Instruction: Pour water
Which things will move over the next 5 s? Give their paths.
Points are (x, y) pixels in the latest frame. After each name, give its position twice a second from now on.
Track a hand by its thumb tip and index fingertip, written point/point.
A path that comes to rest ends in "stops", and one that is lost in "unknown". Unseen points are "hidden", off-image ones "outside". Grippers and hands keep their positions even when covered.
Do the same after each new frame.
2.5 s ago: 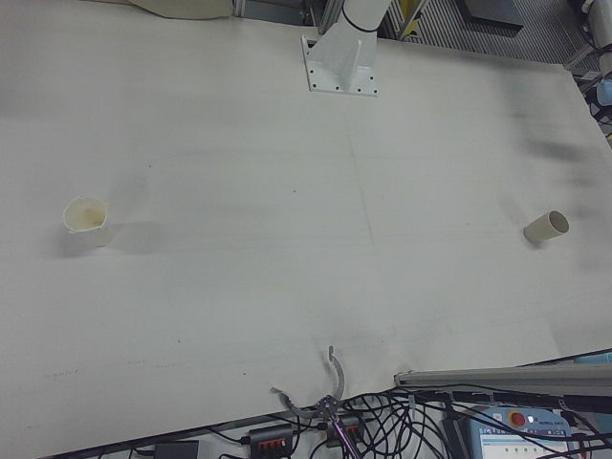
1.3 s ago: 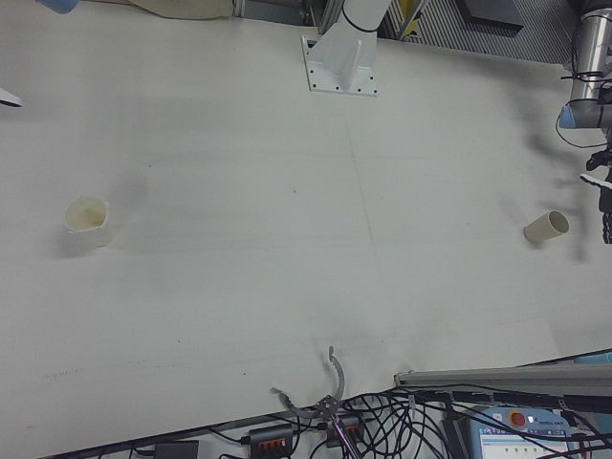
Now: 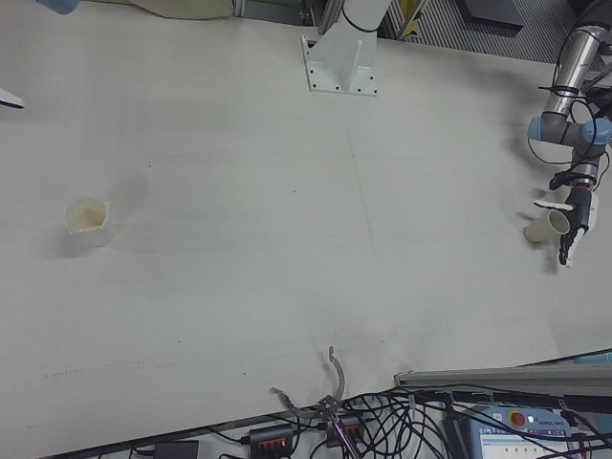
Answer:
white paper cup with crumpled rim: (90, 221) (90, 221) (90, 221) (90, 221) (90, 221) (90, 221) (90, 221) (90, 221) (90, 221) (92, 220) (104, 218)
beige paper cup with smooth rim: (546, 227) (547, 226) (548, 226) (549, 225) (551, 223) (552, 222) (553, 221) (554, 220) stops
left robot hand: (25, 105)/(0, 169) (22, 104)/(0, 169) (19, 102)/(0, 168) (16, 101)/(0, 167) outside outside outside (73, 183)/(44, 248) (79, 181)/(51, 249) (86, 181)/(61, 249) (96, 189)/(87, 247)
right robot hand: (535, 203)/(568, 265) (534, 205)/(563, 253) (532, 207)/(558, 241) (532, 209)/(555, 232) (536, 213)/(556, 230) (537, 212)/(558, 229) (537, 211)/(560, 228) (538, 209)/(561, 227) stops

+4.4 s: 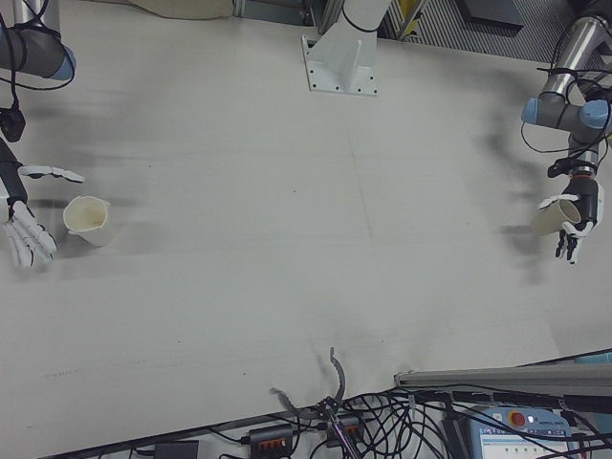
white paper cup with crumpled rim: (90, 221) (102, 218) (114, 216) (137, 206) (166, 193) (205, 171) (300, 92) (340, 86) (363, 103) (333, 111) (235, 106)
beige paper cup with smooth rim: (556, 217) (556, 216) (557, 215) (553, 214) (545, 211) (530, 208) (461, 198) (416, 181) (380, 161) (382, 157) (433, 173)
left robot hand: (84, 180)/(55, 250) (94, 188)/(82, 247) (104, 196)/(108, 245) (128, 188)/(143, 238) (159, 173)/(182, 229) (199, 149)/(230, 210) (296, 69)/(337, 134) (340, 64)/(376, 123) (366, 83)/(393, 134) (335, 90)/(358, 145) (231, 83)/(255, 153)
right robot hand: (539, 208)/(563, 224) (540, 207)/(564, 223) (541, 206)/(565, 222) (537, 204)/(560, 220) (530, 201)/(552, 217) (515, 196)/(536, 214) (447, 185)/(461, 203) (405, 166)/(416, 187) (370, 145)/(381, 169) (372, 142)/(384, 165) (422, 160)/(436, 181)

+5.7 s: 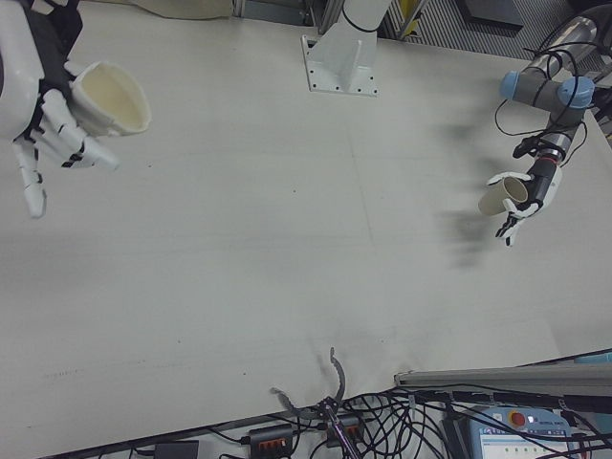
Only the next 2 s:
white paper cup with crumpled rim: (103, 99) (56, 188) (43, 245) (84, 251) (96, 251)
beige paper cup with smooth rim: (502, 196) (528, 207) (546, 214) (550, 215) (553, 209)
left robot hand: (92, 73)/(118, 165) (62, 165)/(58, 233) (61, 224)/(32, 283) (110, 227)/(60, 305) (116, 195)/(64, 282)
right robot hand: (488, 184)/(505, 201) (514, 196)/(531, 213) (532, 204)/(550, 220) (536, 205)/(554, 221) (548, 183)/(558, 218)

